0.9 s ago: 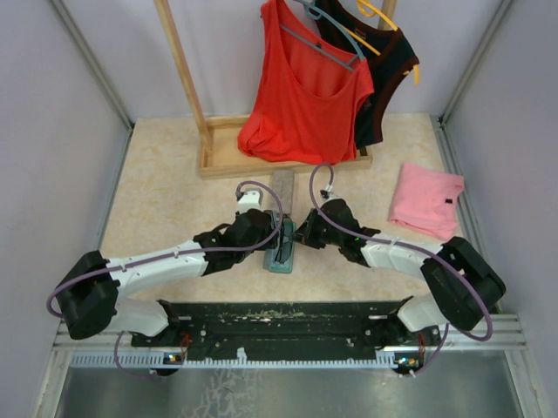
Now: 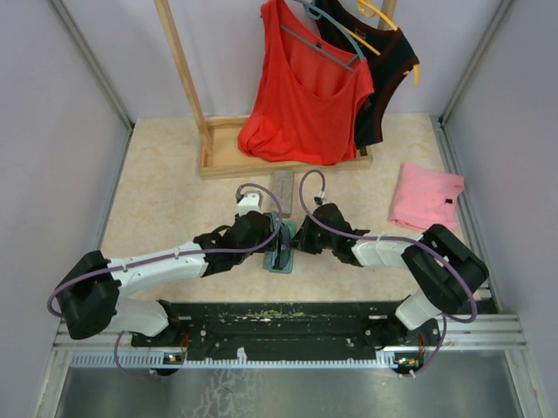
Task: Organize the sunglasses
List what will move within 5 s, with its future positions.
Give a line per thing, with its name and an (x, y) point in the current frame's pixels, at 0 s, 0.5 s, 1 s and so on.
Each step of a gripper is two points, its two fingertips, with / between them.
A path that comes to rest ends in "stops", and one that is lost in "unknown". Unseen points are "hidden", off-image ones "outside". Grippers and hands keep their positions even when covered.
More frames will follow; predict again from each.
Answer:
robot's right gripper: (288, 245)/(288, 245) (287, 242)/(291, 243) (295, 241)/(300, 242) (292, 239)/(298, 240) (292, 244)/(298, 245) (291, 246)/(295, 247) (290, 247)/(294, 247) stops

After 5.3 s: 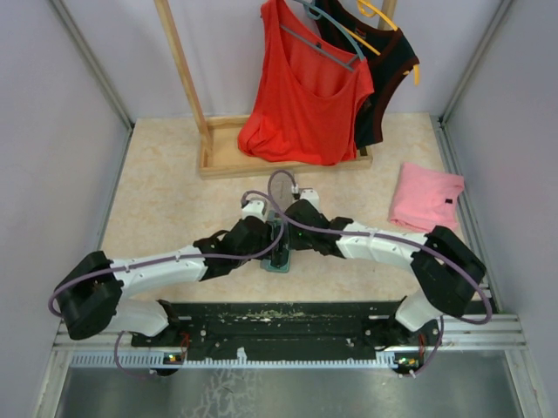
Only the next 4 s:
robot's left gripper: (264, 242)/(278, 244) (253, 223)/(267, 224) (248, 238)/(257, 238) (257, 241)/(265, 243) (259, 240)/(268, 241) (269, 245)/(279, 247) (253, 226)/(271, 229) (210, 213)/(238, 213) (192, 233)/(219, 228)
robot's right gripper: (289, 241)/(296, 240) (302, 243)/(304, 243) (295, 246)/(295, 246) (292, 246)/(293, 246) (293, 245)/(294, 245) (292, 244)/(293, 244) (306, 228)/(313, 228) (339, 213)/(358, 211) (357, 220)/(386, 216)

